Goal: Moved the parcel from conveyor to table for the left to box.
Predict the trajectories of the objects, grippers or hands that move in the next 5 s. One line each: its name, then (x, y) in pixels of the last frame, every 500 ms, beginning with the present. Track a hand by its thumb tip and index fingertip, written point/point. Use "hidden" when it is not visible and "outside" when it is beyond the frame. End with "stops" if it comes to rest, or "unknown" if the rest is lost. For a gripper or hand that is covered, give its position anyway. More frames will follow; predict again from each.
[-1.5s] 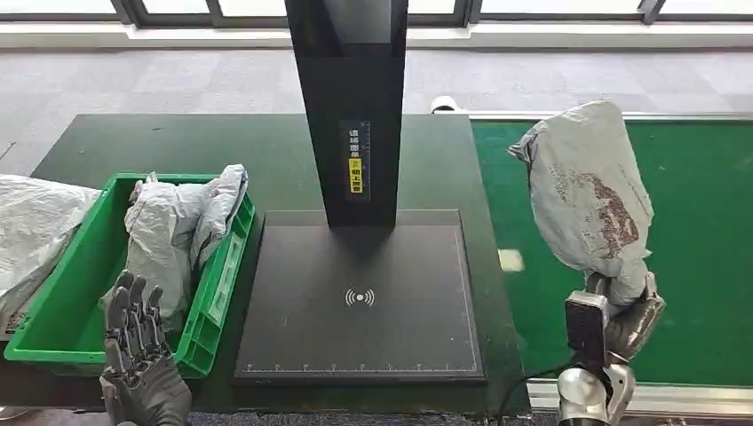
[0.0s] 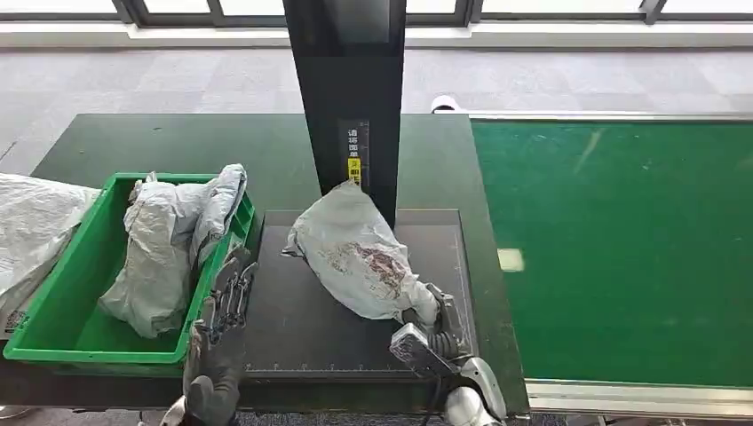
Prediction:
grey plastic parcel with brown stain: (355, 257) (354, 271) (361, 282) (367, 289) (370, 291) (375, 294) (385, 297) (375, 286) (284, 262) (88, 235) (116, 250)
left robot hand: (201, 384)/(232, 264) (216, 359)/(251, 249) (231, 341)/(267, 237) (261, 339)/(295, 241) (320, 346)/(352, 256) (375, 350)/(406, 275) (402, 342)/(427, 304) (399, 333)/(409, 303) (308, 315)/(287, 283) (104, 282)/(29, 261) (127, 274)/(65, 261)
right robot hand: (409, 313)/(428, 291) (410, 329)/(428, 287) (415, 341)/(437, 274) (430, 345)/(474, 268) (459, 360)/(525, 261) (489, 379)/(578, 258) (509, 404)/(610, 265) (508, 408)/(608, 263) (521, 401)/(628, 263) (544, 393)/(667, 273) (547, 402)/(664, 287)

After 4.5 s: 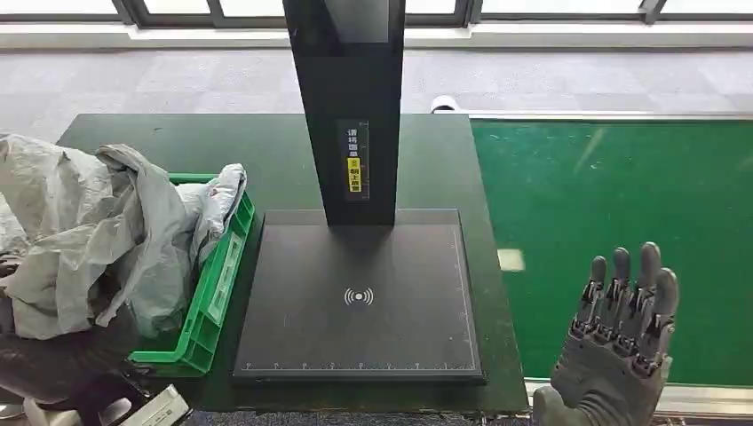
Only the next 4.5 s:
grey plastic parcel with brown stain: (88, 235) (116, 250) (159, 266) (148, 273) (146, 274) (151, 277) (155, 286) (153, 287) stops
left robot hand: (104, 282)/(29, 261) (127, 274)/(65, 261) (174, 265)/(133, 257) (170, 272)/(127, 261) (144, 273)/(78, 255) (133, 280)/(42, 238) (82, 315)/(2, 252) (77, 362)/(121, 231) (121, 386)/(192, 249) (129, 374)/(189, 245)
right robot hand: (544, 393)/(667, 273) (547, 402)/(664, 287) (543, 409)/(649, 298) (526, 408)/(617, 294) (522, 405)/(609, 293) (521, 408)/(609, 298) (525, 410)/(616, 302) (537, 407)/(627, 304) (560, 413)/(588, 281) (626, 407)/(591, 277)

